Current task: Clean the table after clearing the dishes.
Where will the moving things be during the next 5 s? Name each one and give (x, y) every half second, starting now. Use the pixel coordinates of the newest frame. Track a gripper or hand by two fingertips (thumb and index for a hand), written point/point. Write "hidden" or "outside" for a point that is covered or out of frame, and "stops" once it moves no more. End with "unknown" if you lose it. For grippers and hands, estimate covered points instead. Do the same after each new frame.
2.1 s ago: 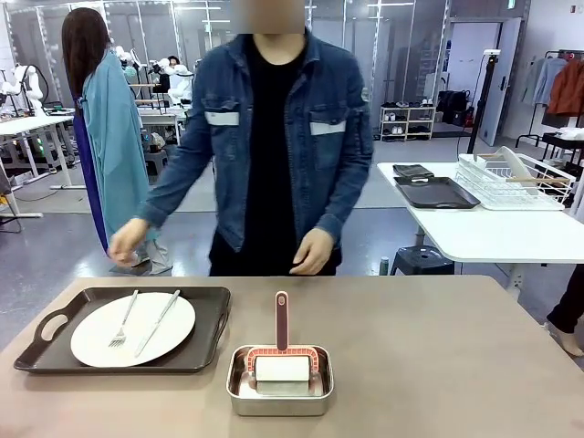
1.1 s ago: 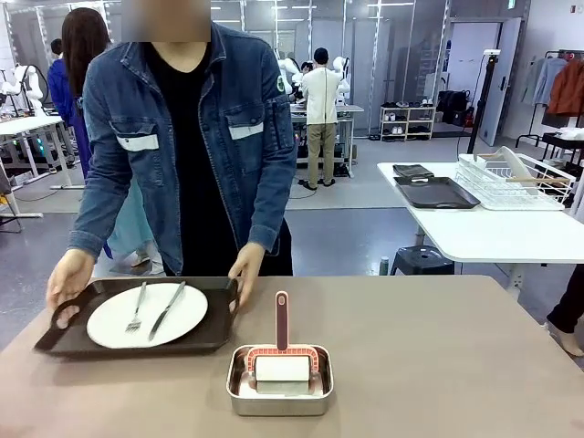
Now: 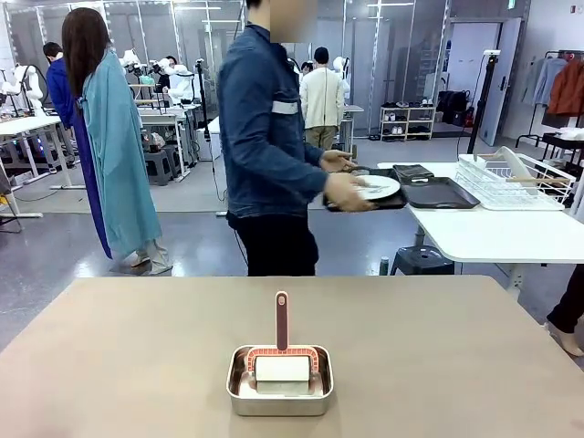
dark serving tray: (365, 190) (413, 178) (433, 185) (439, 190) stops
white plate: (370, 187) (407, 174) (427, 180) (434, 188) stops
silver fork: (366, 189) hidden hidden (433, 190) (433, 191) (433, 191) (431, 190) (431, 175) (435, 138) (432, 146) (435, 140)
silver table knife: (369, 185) hidden hidden (429, 186) stops
dark dish cloth: (412, 171) hidden hidden hidden (412, 171) (412, 171) hidden hidden (421, 141) (431, 148) (432, 142)
hand on the left: (366, 183)/(370, 206) (433, 185)/(425, 193) (451, 188)/(443, 198) (455, 193)/(452, 203) (444, 193)/(440, 204) (446, 188)/(439, 195) (440, 188)/(433, 194) (438, 174)/(431, 181) (442, 138)/(437, 148) (427, 143)/(422, 156) (434, 137)/(424, 151)
hand on the right: (353, 163)/(349, 171) (372, 151)/(370, 159) outside outside (413, 164)/(415, 170) outside outside outside outside (431, 136)/(432, 144) outside
robot's left gripper: outside (118, 190)/(107, 210) (234, 175)/(215, 193) (264, 202)/(249, 207) (279, 236)/(277, 225) (276, 237)/(275, 225) (277, 254)/(276, 242) (279, 296)/(280, 285) (287, 315)/(288, 305) (286, 321)/(286, 309) (284, 324)/(284, 321)

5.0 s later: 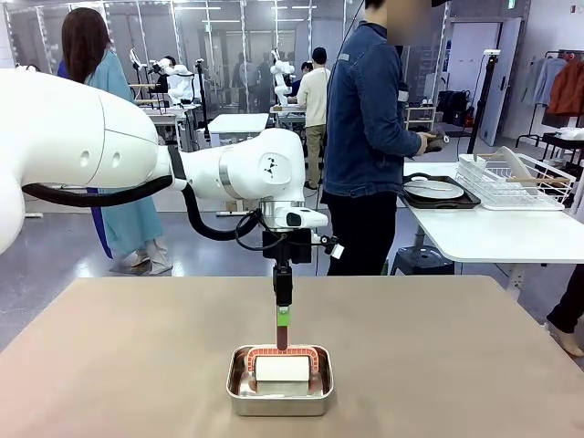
pink lint roller: (283, 347) (283, 347) (267, 316) (247, 301) (226, 302) (213, 304) (212, 309) (203, 317) (176, 326) (149, 334) (94, 337)
silver fork: (435, 140) (431, 138) (460, 149) (475, 157) (475, 162) stops
silver table knife: (429, 187) (429, 187) (429, 187) (429, 186) (428, 185) (430, 165) (435, 145) (443, 134) (457, 134) (471, 133) (471, 152)
dark dish cloth: (432, 142) (423, 140) (420, 143) (420, 147) (420, 150) (422, 152) (435, 149) (431, 142) (422, 144) (412, 147) (406, 162)
hand on the left: (434, 137)/(424, 151) (434, 136)/(429, 145) (463, 138)/(459, 147) (466, 150)/(461, 159) (448, 168)/(441, 175) (438, 160)/(429, 169) (435, 142)/(427, 159) (444, 130)/(436, 152) (460, 125)/(455, 142) (476, 120)/(474, 132) (473, 139)/(468, 148)
robot's left gripper: (284, 324)/(284, 321) (284, 323)/(284, 319) (277, 305)/(275, 302) (208, 253)/(202, 254) (197, 279)/(190, 283) (195, 278)/(188, 282) (193, 287)/(187, 292) (191, 299)/(185, 304) (172, 315)/(167, 321) (124, 320)/(120, 327) (66, 324)/(61, 331)

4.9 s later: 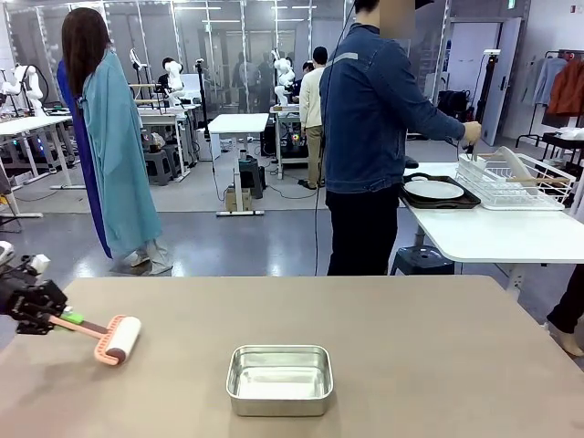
pink lint roller: (104, 337) (52, 341) (34, 327) (25, 309) (53, 279) (104, 240) (156, 201) (214, 209) (252, 243) (252, 268) (260, 296)
white plate: (433, 189) (433, 189) (430, 182) (425, 172) (427, 168) (434, 167) (441, 166) (464, 152) (494, 143) (514, 154) (525, 161)
silver table knife: (471, 150) (472, 163) stops
dark dish cloth: (406, 162) hidden hidden (427, 142) (428, 143) (428, 145) (429, 147) (426, 156) (422, 164) hidden hidden
hand on the left: (477, 133)/(472, 143) (458, 160)/(452, 169) (449, 166)/(444, 175) (442, 167)/(438, 176) (440, 166)/(437, 175) (443, 164)/(437, 173) (445, 161)/(438, 171) (470, 142)/(464, 156) (503, 127)/(500, 141) (525, 131)/(526, 143) (538, 133)/(543, 144)
robot's left gripper: (78, 324)/(74, 330) (22, 324)/(17, 331) outside outside outside outside (110, 152)/(108, 150) (200, 173)/(205, 169) (233, 198)/(240, 194) (227, 201)/(233, 197) (260, 268)/(263, 265)

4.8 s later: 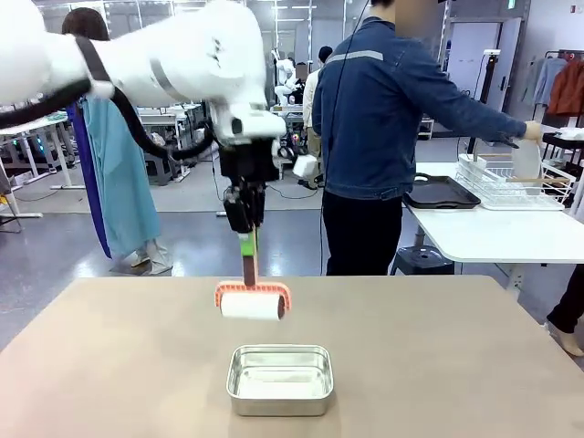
pink lint roller: (253, 283) (270, 315) (281, 340) (282, 349) stops
white plate: (527, 167) (529, 167) (530, 167) (531, 166) (532, 166) (537, 166) (544, 165) stops
hand on the left: (537, 133)/(542, 144) (540, 132)/(545, 144) (541, 133)/(547, 144) (542, 135)/(547, 144) (541, 136)/(550, 143) (537, 140)/(553, 140) (486, 178)/(487, 188) (401, 213)/(393, 223) (380, 220)/(372, 230) (377, 222)/(369, 231) (373, 224)/(367, 232)
robot's left gripper: (247, 248)/(251, 245) (275, 287)/(278, 285) (282, 309)/(284, 307) (284, 322)/(287, 320) (273, 314)/(284, 306) (276, 303)/(289, 294) (277, 302)/(290, 294) (276, 302)/(289, 293) (203, 249)/(215, 248) (61, 302)/(75, 306) outside

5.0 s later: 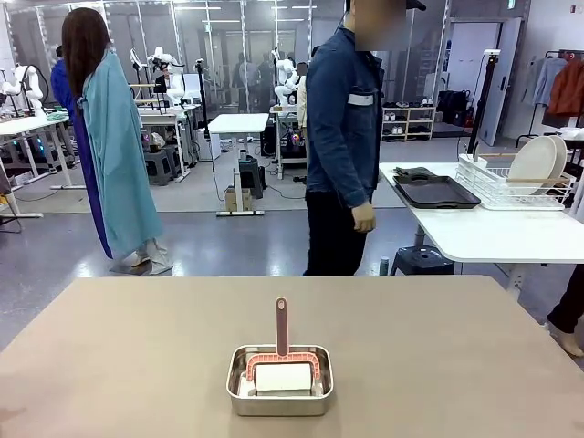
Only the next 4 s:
hand on the left: (373, 224)/(367, 232) (267, 237)/(263, 247) (229, 241)/(228, 251) (237, 254)/(236, 265) (232, 266)/(230, 277) (224, 268)/(222, 278) stops
hand on the right: outside (337, 225)/(338, 235) (329, 240)/(330, 249) (339, 261)/(342, 270) (341, 270)/(345, 279) (332, 271)/(336, 281) stops

